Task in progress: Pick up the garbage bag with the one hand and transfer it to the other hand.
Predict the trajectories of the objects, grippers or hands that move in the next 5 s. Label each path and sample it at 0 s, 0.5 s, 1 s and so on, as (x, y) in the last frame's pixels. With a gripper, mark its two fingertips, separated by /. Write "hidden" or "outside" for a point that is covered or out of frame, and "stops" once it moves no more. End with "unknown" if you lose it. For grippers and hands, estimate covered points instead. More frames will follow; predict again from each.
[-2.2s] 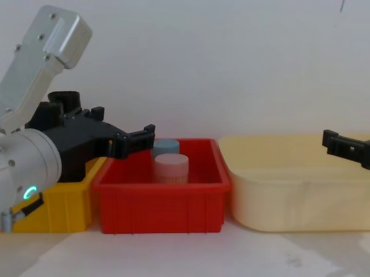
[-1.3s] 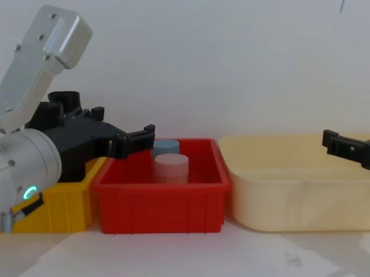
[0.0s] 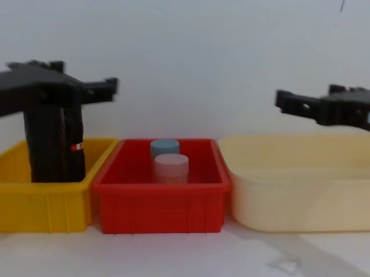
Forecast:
left gripper: (115, 89)/(61, 72) (43, 90)/(4, 75) (24, 111)/(0, 101) (42, 125)/(4, 116) (64, 127)/(17, 120) (73, 123)/(28, 117) (72, 119)/(29, 113) (73, 116)/(30, 112) (73, 116)/(31, 111) (73, 116)/(31, 111) (69, 116)/(36, 111)
right gripper: (278, 101)/(331, 95) (214, 90)/(265, 84) (173, 91)/(223, 84) (160, 97)/(209, 89) (156, 103)/(203, 95) (153, 112)/(199, 104) (149, 126)/(193, 117) (142, 139)/(184, 130) (142, 152)/(183, 141) (146, 165)/(185, 152) (149, 169)/(181, 158)

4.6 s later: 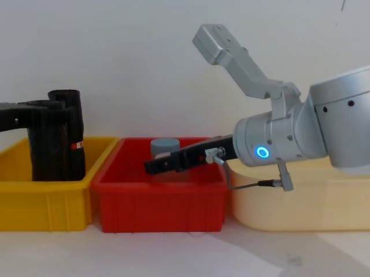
black garbage bag roll: (47, 156) (46, 156) (45, 155) (45, 143) (56, 94) (93, 48) (155, 48) (217, 47) (235, 50) (241, 54) (246, 57)
pink-lidded toothpick jar: (172, 185) (172, 185) (171, 185) (169, 176) (177, 134) (214, 93) (272, 96) (330, 98) (344, 125) (346, 157) (348, 181)
left gripper: (73, 116)/(31, 111) (68, 115)/(37, 111) (65, 115)/(39, 111) (63, 101)/(41, 98) (70, 49)/(48, 47) (105, 0)/(85, 0) (170, 0)/(152, 0) (236, 0)/(219, 0) (255, 3)/(239, 2) (262, 7)/(246, 5) (268, 9)/(252, 7)
right gripper: (146, 168)/(186, 155) (150, 170)/(180, 159) (151, 170)/(177, 160) (151, 160)/(175, 152) (159, 119)/(183, 112) (196, 78)/(220, 72) (253, 80)/(278, 74) (311, 83)/(336, 77) (305, 84)/(336, 78) (284, 85)/(321, 78) (262, 81)/(303, 75)

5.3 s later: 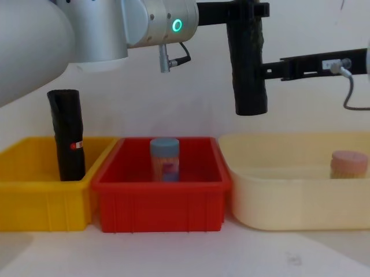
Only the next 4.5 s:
black garbage bag roll: (247, 57) (247, 57) (247, 57) (247, 57) (248, 56) (248, 57) (265, 53) (314, 53) (343, 145) (328, 144)
left gripper: (268, 10)/(253, 8) (269, 10)/(253, 8) (269, 10)/(253, 8) (269, 10)/(253, 8) (269, 10)/(253, 8) (271, 9)/(251, 8) (278, 9)/(245, 7) stops
right gripper: (247, 73)/(287, 68) (238, 77)/(276, 70) (231, 83)/(267, 76) (231, 84)/(262, 77) (234, 83)/(255, 78) (234, 84)/(255, 78) (251, 79)/(273, 74) (299, 77)/(322, 72) (312, 81)/(350, 75) (317, 82)/(356, 76)

